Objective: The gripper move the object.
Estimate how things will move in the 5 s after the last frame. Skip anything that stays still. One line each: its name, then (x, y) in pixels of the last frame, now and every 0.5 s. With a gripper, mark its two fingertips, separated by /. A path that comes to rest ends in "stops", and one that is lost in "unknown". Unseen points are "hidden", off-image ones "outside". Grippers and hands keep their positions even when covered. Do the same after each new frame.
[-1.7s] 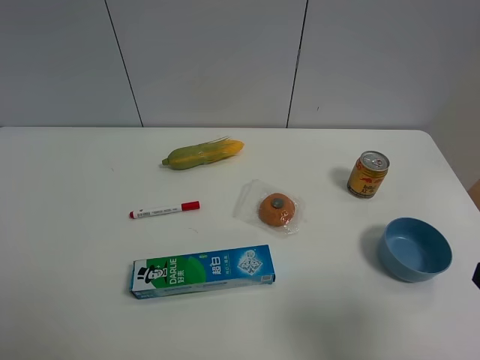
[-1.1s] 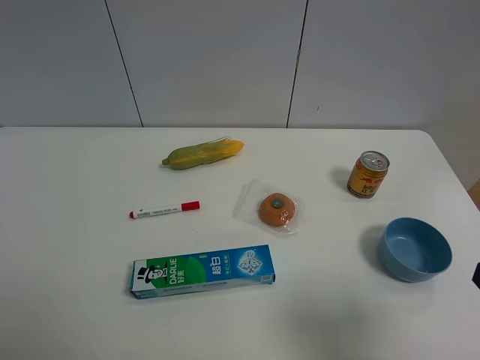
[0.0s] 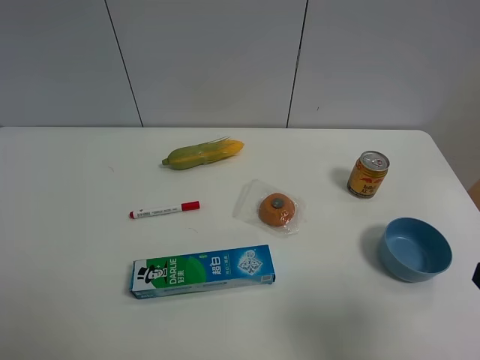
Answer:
black robot gripper: (473, 280)/(477, 266) (450, 276)/(451, 263) (426, 273)/(424, 259) (405, 268)/(401, 255) (392, 261)/(388, 249) (380, 253)/(375, 242) (376, 277)/(379, 261) (371, 292)/(382, 271) (366, 290)/(387, 267) (368, 292)/(388, 271) (375, 295)/(385, 279)

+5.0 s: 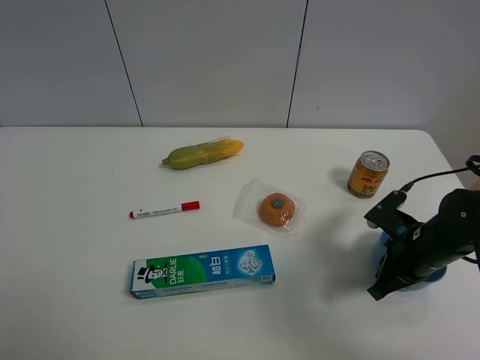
blue bowl: (410, 258) (415, 196) (411, 143) (383, 119) (362, 116) (347, 134) (338, 143) (336, 142) stops
black robot gripper: (375, 295)/(385, 279) (377, 233)/(384, 218) (371, 176)/(378, 164) (342, 135)/(354, 132) (323, 118)/(337, 121) (316, 127)/(328, 131) (312, 131)/(324, 136) outside outside outside outside

